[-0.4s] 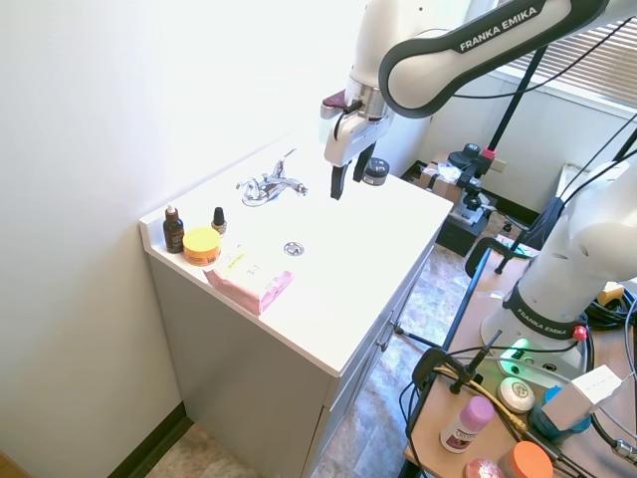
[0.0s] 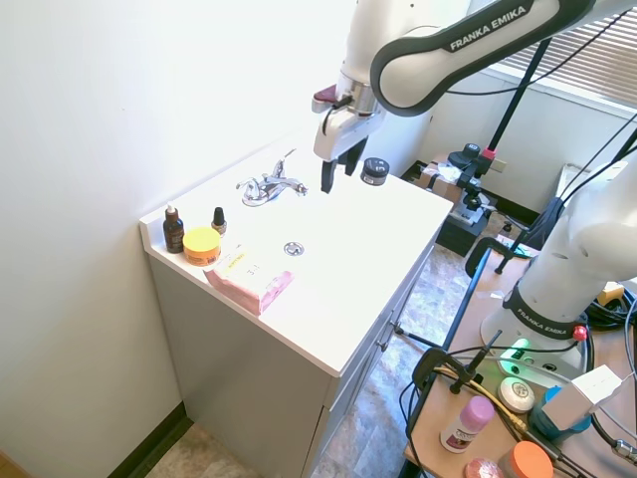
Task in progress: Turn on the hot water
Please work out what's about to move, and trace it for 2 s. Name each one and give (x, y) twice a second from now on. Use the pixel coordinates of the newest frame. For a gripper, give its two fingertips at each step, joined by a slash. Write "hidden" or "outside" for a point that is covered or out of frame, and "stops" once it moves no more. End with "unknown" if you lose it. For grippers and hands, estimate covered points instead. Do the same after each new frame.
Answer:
robot gripper: (325, 192)/(348, 175) (258, 177)/(288, 161) (235, 181)/(265, 164) (249, 188)/(277, 171) (269, 191)/(296, 174)

